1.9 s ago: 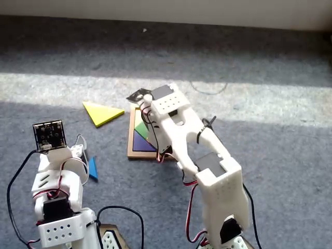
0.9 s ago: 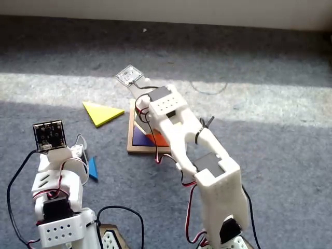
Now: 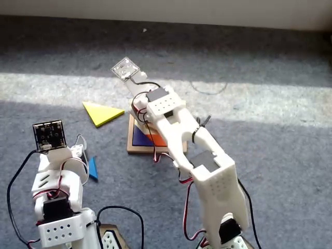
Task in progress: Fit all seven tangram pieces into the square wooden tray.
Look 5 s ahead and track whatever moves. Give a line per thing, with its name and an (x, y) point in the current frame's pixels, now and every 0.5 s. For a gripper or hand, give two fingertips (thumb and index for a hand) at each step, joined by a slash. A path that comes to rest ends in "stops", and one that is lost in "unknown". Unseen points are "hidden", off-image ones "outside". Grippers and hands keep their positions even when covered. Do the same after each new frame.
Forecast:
right gripper: (144, 111)/(157, 103) (148, 113)/(161, 104) (153, 114)/(165, 106) (157, 116)/(169, 107) (168, 116)/(180, 110) (166, 122)/(177, 116) (169, 126)/(179, 120) (175, 126)/(183, 121) (168, 126)/(176, 122) (162, 125)/(170, 120) (166, 119)/(175, 115)

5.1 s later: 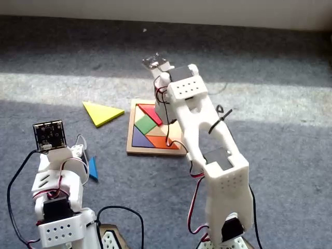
large yellow triangle: (101, 113) (101, 113) (101, 113) (101, 113) (101, 113) (101, 113) (101, 113) (101, 113) (101, 113) (101, 111) (99, 104)
left gripper: (67, 154)/(73, 153) (67, 154)/(73, 153) (67, 154)/(73, 153) (67, 154)/(73, 153) (65, 151)/(71, 150) (59, 144)/(64, 144) (62, 126)/(67, 127) (72, 117)/(80, 124) (84, 112)/(95, 126) (91, 108)/(103, 124) (92, 103)/(104, 117)
right gripper: (168, 117)/(176, 113) (175, 105)/(183, 102) (195, 116)/(202, 114) (214, 127)/(221, 127) (227, 134)/(233, 135) stops

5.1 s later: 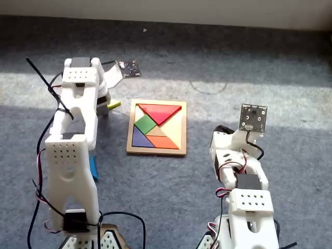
large yellow triangle: (99, 103) (98, 106) (97, 110) (94, 114) (89, 119) (86, 123) stops
left gripper: (92, 102)/(104, 115) (91, 102)/(104, 112) (90, 102)/(103, 108) (86, 104)/(101, 108) (76, 111)/(95, 112) (69, 120)/(91, 118) (69, 132)/(92, 126) (73, 136)/(88, 124) (72, 132)/(88, 121) (71, 129)/(97, 106) (70, 135)/(106, 105)

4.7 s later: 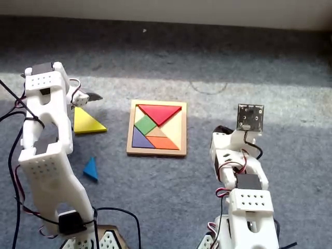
large yellow triangle: (86, 123) (86, 123) (86, 123) (88, 73) (88, 54) stops
left gripper: (71, 129)/(103, 98) (70, 139)/(107, 110) (70, 139)/(104, 114) (79, 133)/(95, 125) (74, 118)/(82, 115) (64, 78)/(74, 72) (76, 61)/(88, 56) (79, 62)/(92, 57) (80, 58)/(91, 54) (80, 60)/(90, 56) (80, 73)/(89, 71)
hand on the left: outside outside outside outside outside outside (59, 245)/(27, 230) (55, 239)/(27, 229) (51, 245)/(31, 223) (47, 248)/(24, 237) outside

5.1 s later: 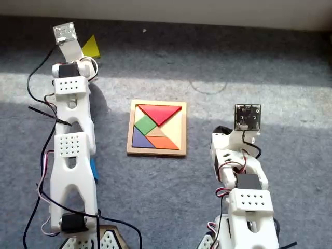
left gripper: (80, 76)/(89, 74) (66, 67)/(76, 65) (48, 77)/(58, 74) (23, 115)/(31, 110) (21, 167)/(27, 160) (36, 185)/(41, 178) (31, 192)/(36, 185) (25, 198)/(31, 191) (22, 201)/(27, 194) stops
right gripper: (227, 132)/(233, 133) (227, 132)/(233, 133) (227, 132)/(233, 133) (227, 132)/(233, 133) (217, 141)/(223, 140) (177, 148)/(184, 145) (149, 158)/(155, 154) (121, 166)/(128, 160) (102, 171)/(111, 161) (96, 174)/(106, 162) (91, 178)/(102, 163)

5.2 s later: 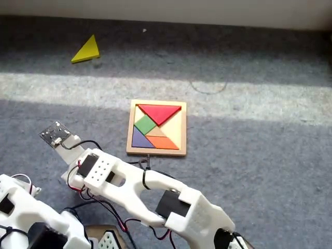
large yellow triangle: (88, 52) (88, 52) (88, 52) (88, 52) (88, 52) (88, 52) (88, 52) (88, 52) (88, 52) (88, 52) (91, 58)
left gripper: (23, 202)/(28, 196) (23, 202)/(28, 196) (23, 202)/(28, 196) (24, 195)/(30, 189) (44, 177)/(49, 172) (69, 165)/(75, 162) (84, 167)/(89, 165) stops
right gripper: (88, 179)/(100, 164) (90, 175)/(100, 164) (95, 169)/(103, 160) (101, 156)/(109, 148) (121, 139)/(129, 131) (140, 127)/(150, 120) (147, 126)/(160, 118) (156, 127)/(169, 120) (161, 142)/(173, 135) (163, 155)/(176, 148) (164, 159)/(176, 152)
hand on the left: outside outside outside outside outside outside outside outside (14, 156)/(21, 140) (69, 103)/(73, 69) (86, 92)/(94, 67)

